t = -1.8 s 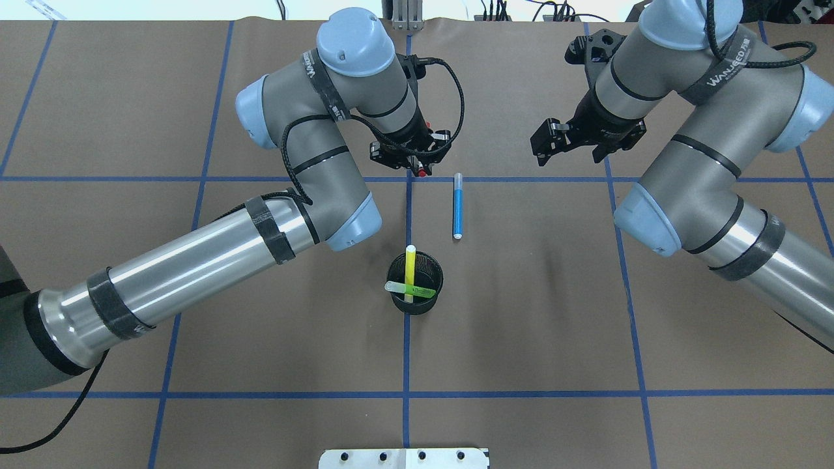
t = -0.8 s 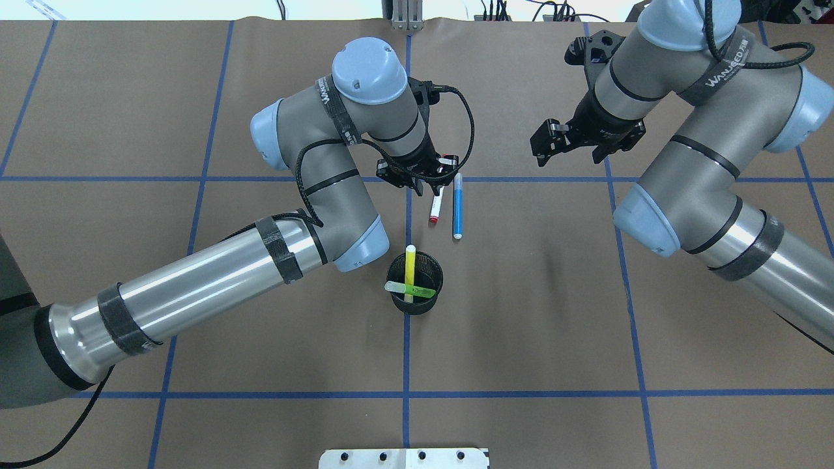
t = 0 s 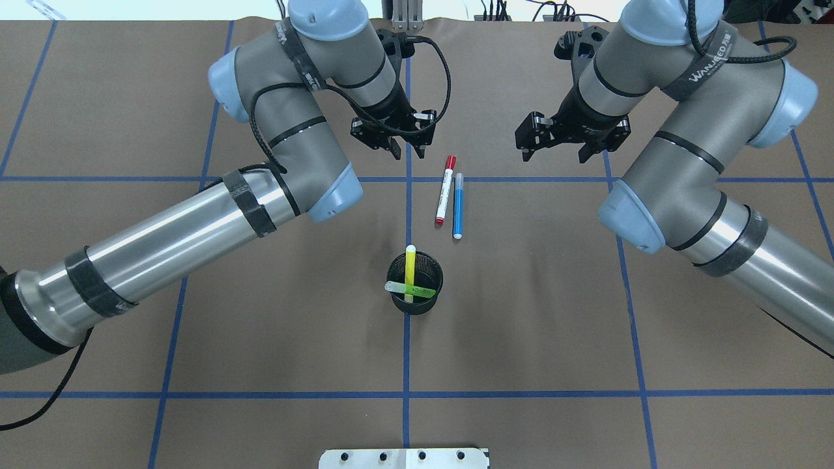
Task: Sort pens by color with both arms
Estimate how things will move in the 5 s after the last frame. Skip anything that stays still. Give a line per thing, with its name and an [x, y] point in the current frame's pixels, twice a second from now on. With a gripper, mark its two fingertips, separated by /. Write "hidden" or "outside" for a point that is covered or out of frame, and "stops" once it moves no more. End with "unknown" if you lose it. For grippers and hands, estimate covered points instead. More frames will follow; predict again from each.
robot's left gripper: [399, 156]/[421, 154] [347, 142]/[369, 139] [289, 134]/[313, 129] [257, 118]/[282, 111] [219, 106]/[243, 101] [184, 102]/[214, 98] [127, 89]/[173, 88] [112, 85]/[159, 85] [103, 80]/[150, 80] stops
robot's right gripper: [526, 157]/[577, 158] [485, 157]/[538, 163] [429, 166]/[483, 181] [407, 173]/[455, 204] [403, 190]/[441, 231] [409, 217]/[438, 264] [406, 244]/[427, 294] [407, 259]/[420, 308] [394, 250]/[401, 298] [393, 245]/[397, 291] [400, 247]/[403, 294]

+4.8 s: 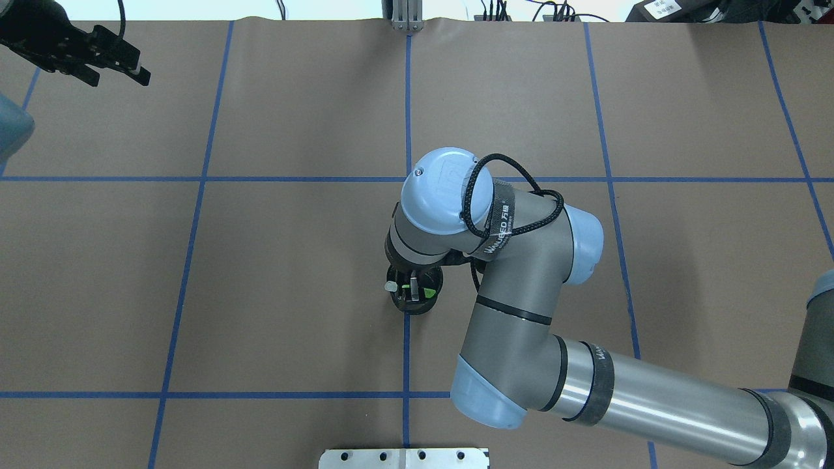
robot's right gripper: [399, 246]/[403, 293] [396, 251]/[399, 299] [391, 256]/[393, 301] [394, 267]/[396, 307] [393, 271]/[396, 311] [393, 274]/[395, 307] [393, 277]/[395, 304] [395, 283]/[396, 299] [395, 286]/[396, 297] [394, 278]/[395, 290] [386, 264]/[388, 277]

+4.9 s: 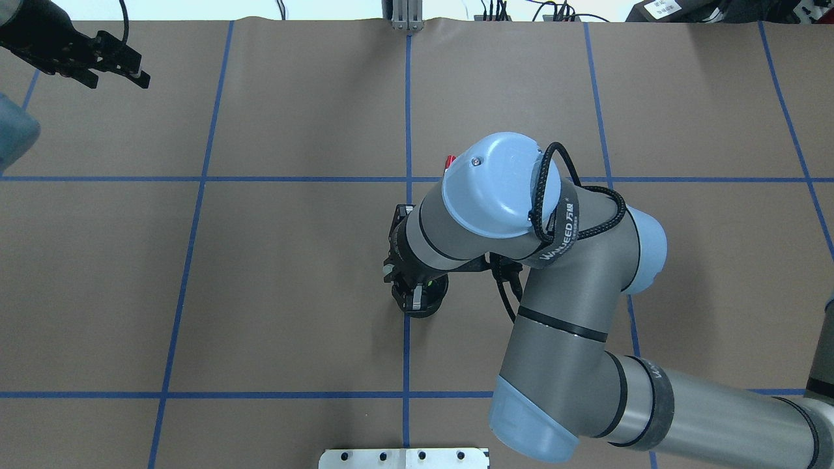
robot's left gripper: [98, 83]/[146, 84] [99, 86]/[147, 86] [103, 93]/[151, 93] [129, 111]/[177, 106] [148, 134]/[196, 125] [139, 146]/[187, 137] [137, 148]/[186, 139] [137, 148]/[186, 139] [140, 148]/[188, 139] [173, 148]/[222, 136] [244, 159]/[295, 147]
robot's right gripper: [390, 266]/[391, 279] [367, 254]/[370, 267] [372, 231]/[380, 242] [389, 205]/[400, 212] [400, 182]/[411, 186] [403, 167]/[413, 168] [409, 169]/[419, 170] [413, 170]/[424, 171] [401, 163]/[443, 166] [430, 150]/[481, 155] [487, 141]/[538, 144]

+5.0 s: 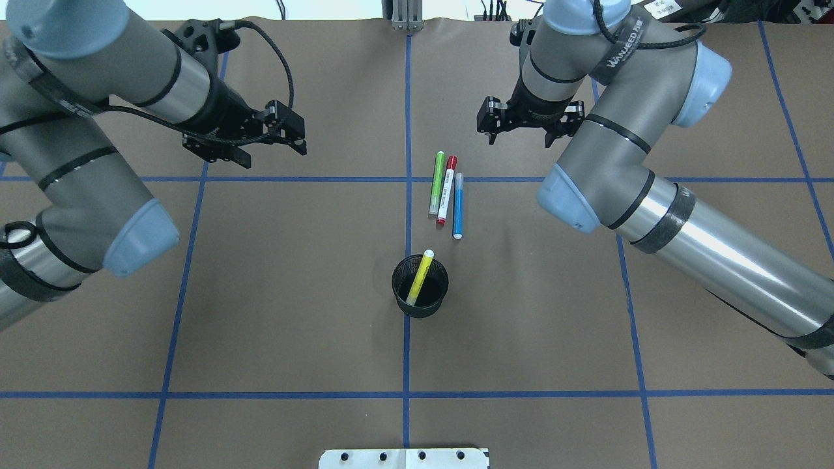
robot's left gripper: [250, 161]/[301, 149] [308, 186]/[360, 178] [355, 221]/[408, 220] [387, 249]/[439, 253] [411, 240]/[462, 244] [413, 234]/[462, 238] [406, 233]/[452, 242] [409, 248]/[448, 259] [418, 249]/[448, 258] stops
robot's right gripper: [491, 140]/[543, 143] [542, 125]/[593, 126] [564, 124]/[615, 123] [571, 121]/[622, 121] [597, 106]/[648, 105] [603, 101]/[653, 101] stops

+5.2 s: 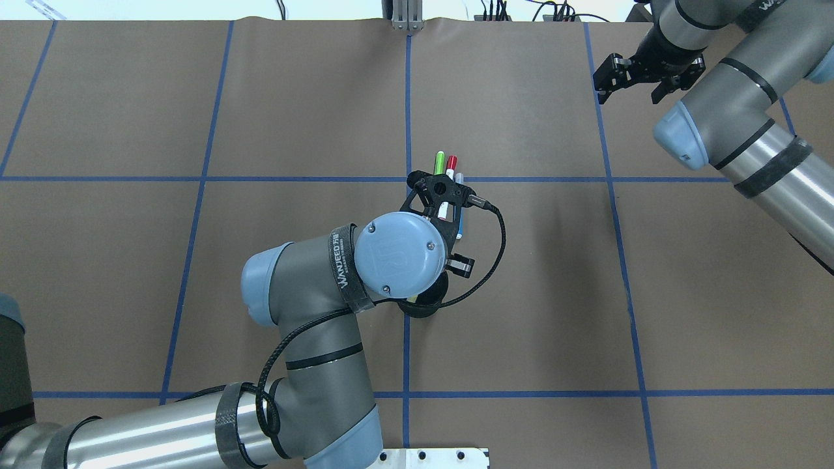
yellow highlighter: [420, 278] [420, 278] [420, 278] [420, 278] [422, 276] [424, 262] [425, 215] [420, 175] [409, 166] [398, 158] [403, 175]
robot's left gripper: [419, 247]/[443, 256] [419, 247]/[440, 254] [421, 247]/[437, 253] [423, 248]/[434, 252] [426, 247]/[436, 250] [429, 234]/[440, 238] [423, 180]/[434, 183] [421, 110]/[433, 111] [394, 98]/[404, 99] [394, 118]/[403, 118] [407, 149]/[416, 150]

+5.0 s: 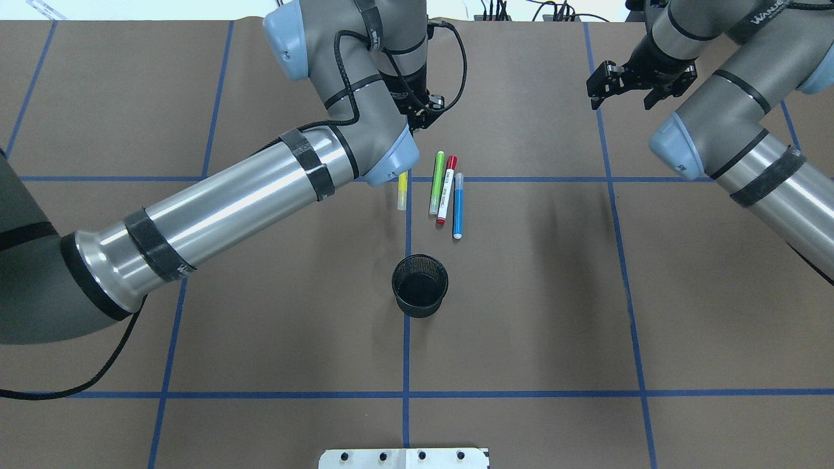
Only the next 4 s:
yellow highlighter: [404, 176] [424, 202] stops
robot's left gripper: [409, 151]/[418, 151] [420, 166]/[429, 166] [415, 162]/[433, 161] [374, 124]/[415, 122] [247, 86]/[294, 84] [92, 75]/[137, 80] outside outside outside
robot's right gripper: [595, 106]/[644, 106] [595, 106]/[644, 106] [595, 106]/[644, 106] [594, 105]/[642, 104] [600, 98]/[649, 97] [646, 71]/[695, 67] [696, 69]/[744, 63] [767, 76]/[812, 71] outside

